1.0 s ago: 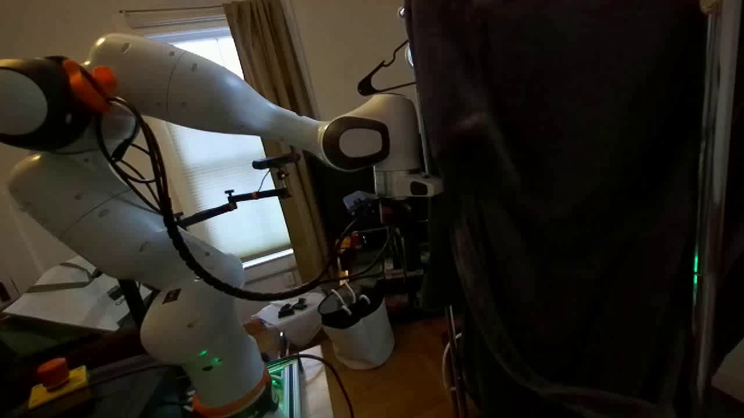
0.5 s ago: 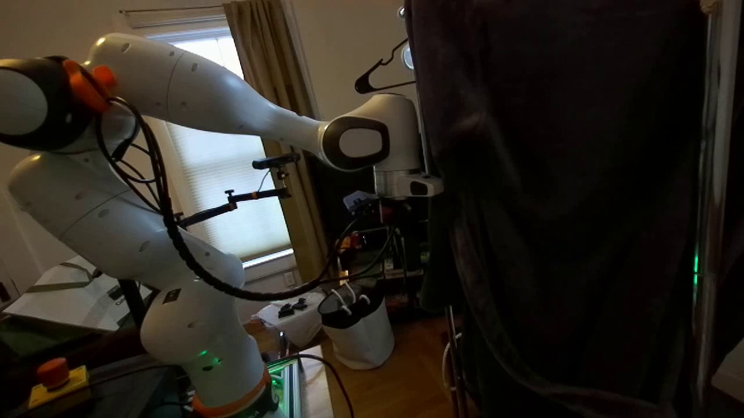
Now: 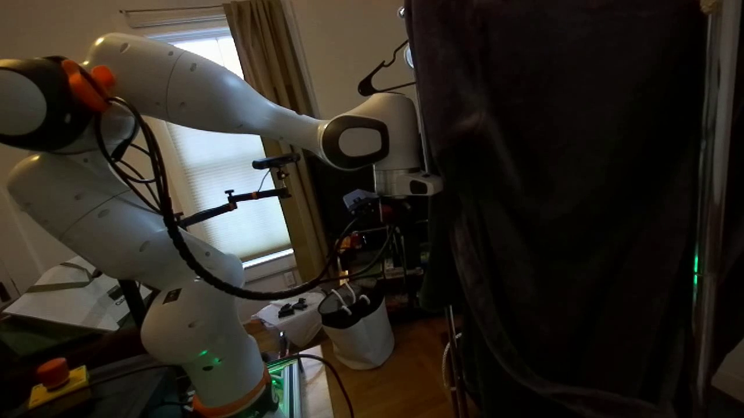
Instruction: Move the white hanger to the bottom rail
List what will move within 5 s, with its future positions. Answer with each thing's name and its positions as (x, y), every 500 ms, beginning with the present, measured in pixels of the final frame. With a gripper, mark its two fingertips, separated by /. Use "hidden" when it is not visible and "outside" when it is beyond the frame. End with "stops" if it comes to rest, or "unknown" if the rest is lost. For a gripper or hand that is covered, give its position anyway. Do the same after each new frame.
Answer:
gripper: (409, 284)/(398, 268) (395, 217)/(380, 205) (371, 163)/(356, 158) (371, 107)/(353, 109) (362, 51)/(344, 58) (380, 32)/(360, 51) (405, 34)/(376, 56) (423, 43)/(391, 62) (429, 63)/(413, 71) (417, 61)/(414, 62) (381, 28)/(379, 30)

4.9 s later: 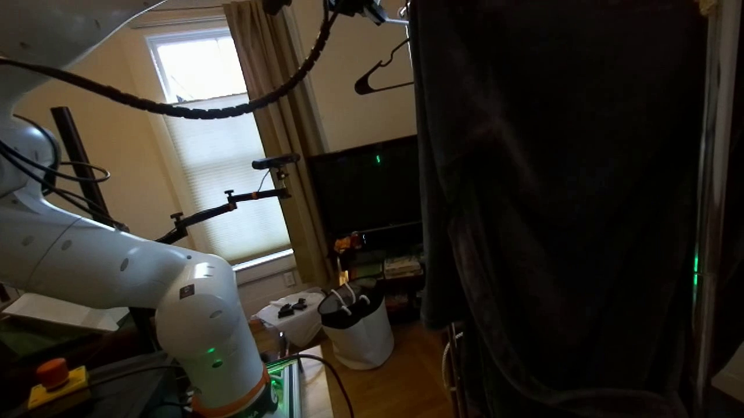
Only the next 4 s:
white hanger: (430, 14) (413, 118) (402, 225) (396, 265) (396, 272) (403, 272) (424, 264) (428, 278) (416, 297)
gripper: (386, 21)/(384, 22) (368, 131)/(365, 131) (362, 237)/(361, 236) (348, 254)/(347, 252) (355, 252)/(354, 251) (369, 267)/(368, 266) (401, 252)/(400, 251) (404, 252)/(403, 251) (398, 260)/(394, 257)

